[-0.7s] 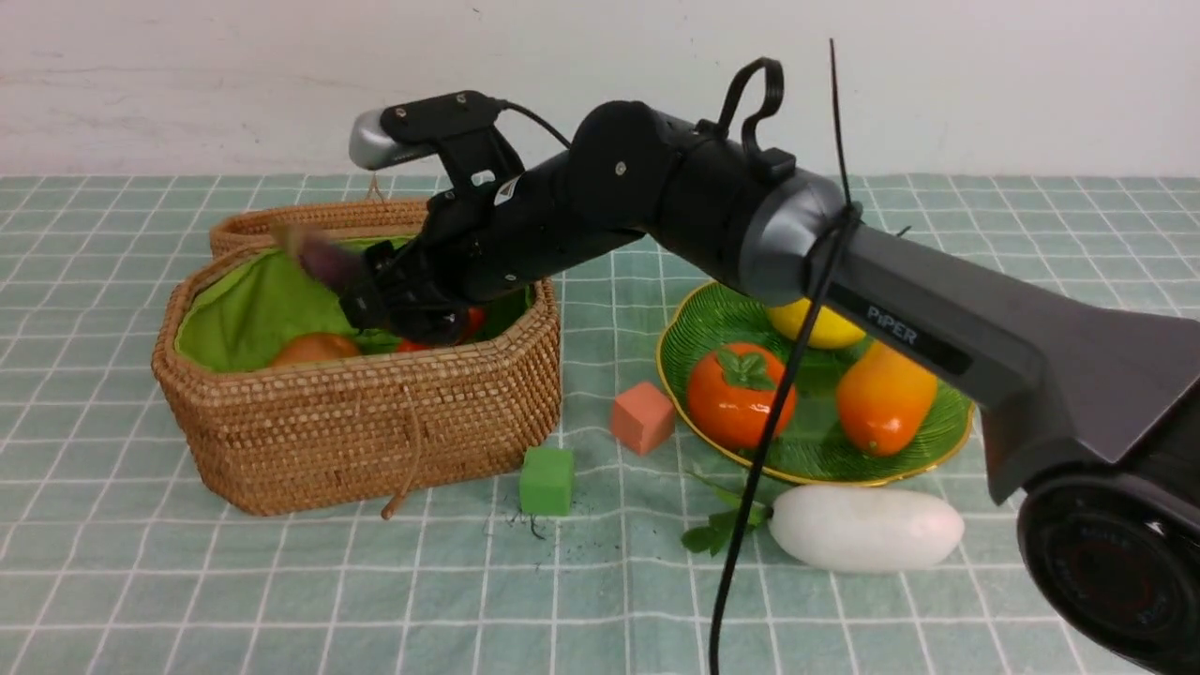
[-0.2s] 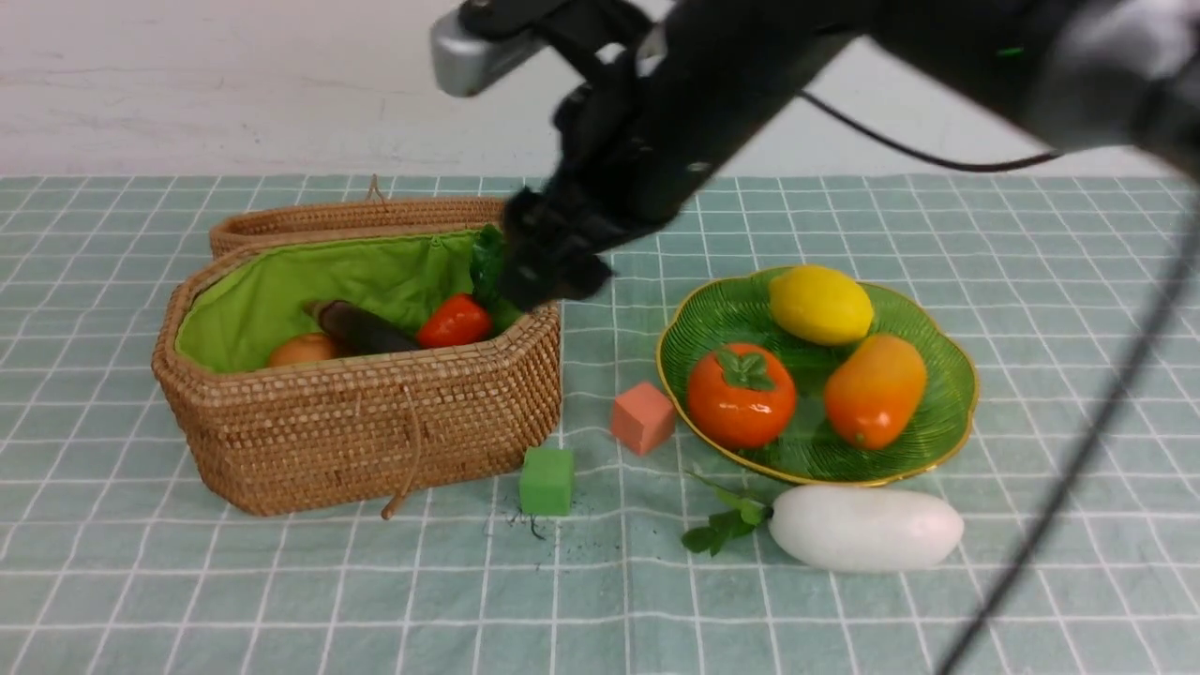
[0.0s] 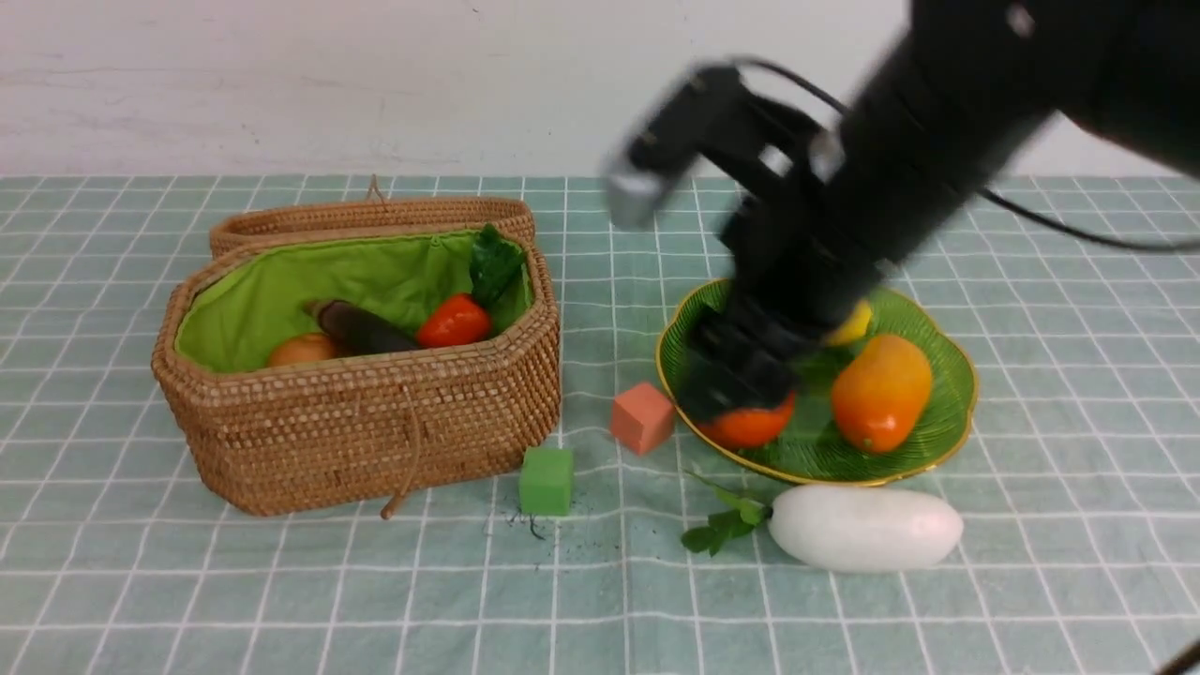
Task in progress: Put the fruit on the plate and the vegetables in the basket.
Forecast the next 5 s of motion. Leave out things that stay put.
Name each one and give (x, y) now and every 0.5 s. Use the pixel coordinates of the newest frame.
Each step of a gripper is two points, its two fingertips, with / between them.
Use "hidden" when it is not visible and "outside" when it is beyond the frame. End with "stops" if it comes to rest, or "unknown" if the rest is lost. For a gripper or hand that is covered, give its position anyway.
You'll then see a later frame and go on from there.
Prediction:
white radish with green leaves: (857, 527) (857, 527) (860, 533) (737, 418) (589, 318) (476, 310) (431, 308) stops
robot's right gripper: (711, 423)/(755, 353) (875, 564)/(887, 465) (861, 577)/(867, 504) (881, 598)/(884, 521) (413, 162)/(463, 101) (327, 293)/(401, 232) (827, 289)/(842, 274) outside outside outside outside

